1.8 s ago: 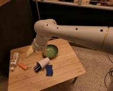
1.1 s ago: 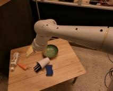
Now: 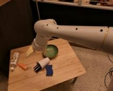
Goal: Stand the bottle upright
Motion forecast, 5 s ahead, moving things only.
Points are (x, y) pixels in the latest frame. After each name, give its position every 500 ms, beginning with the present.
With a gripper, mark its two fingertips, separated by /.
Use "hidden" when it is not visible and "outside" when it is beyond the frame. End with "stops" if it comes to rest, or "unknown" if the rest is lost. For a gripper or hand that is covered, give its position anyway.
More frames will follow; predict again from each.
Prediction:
robot's right gripper: (28, 57)/(43, 53) (21, 53)/(37, 49) (3, 54)/(22, 50) (1, 60)/(19, 58) outside/(14, 61) outside/(12, 63) outside/(13, 63) (1, 65)/(18, 63) outside/(15, 63) (3, 65)/(18, 64) (2, 68)/(17, 68)

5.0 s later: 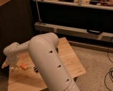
robot's right gripper: (2, 68)/(17, 68) (3, 69)/(17, 69) (3, 69)/(17, 69) (3, 68)/(16, 69) (2, 67)/(15, 68) (0, 67)/(15, 68) (1, 69)/(13, 69) (2, 69)/(13, 69) (3, 70)/(14, 70) stops

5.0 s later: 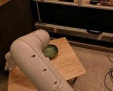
clear plastic bottle with white label: (14, 61) (14, 61) (14, 61) (14, 61) (14, 61) (14, 61) (14, 61) (14, 62) (12, 62) (11, 62) (10, 65)
robot's right gripper: (4, 70)/(14, 70) (4, 69)/(14, 70) (4, 69)/(14, 70) (3, 69)/(13, 70) (3, 70)/(13, 70) (2, 70)/(13, 70) (3, 70)/(13, 71) (5, 70)/(12, 71) (5, 70)/(12, 71) (4, 69)/(11, 69) (1, 68)/(9, 69)

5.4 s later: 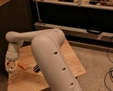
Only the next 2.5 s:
clear plastic bottle with white label: (13, 73) (20, 75) (18, 74) (18, 75) (20, 75) (21, 76)
robot's right gripper: (7, 71)/(14, 72) (16, 73)/(20, 72) (13, 73)/(17, 72) (13, 73)/(17, 72) (14, 74)/(19, 73) (16, 75)/(20, 74)

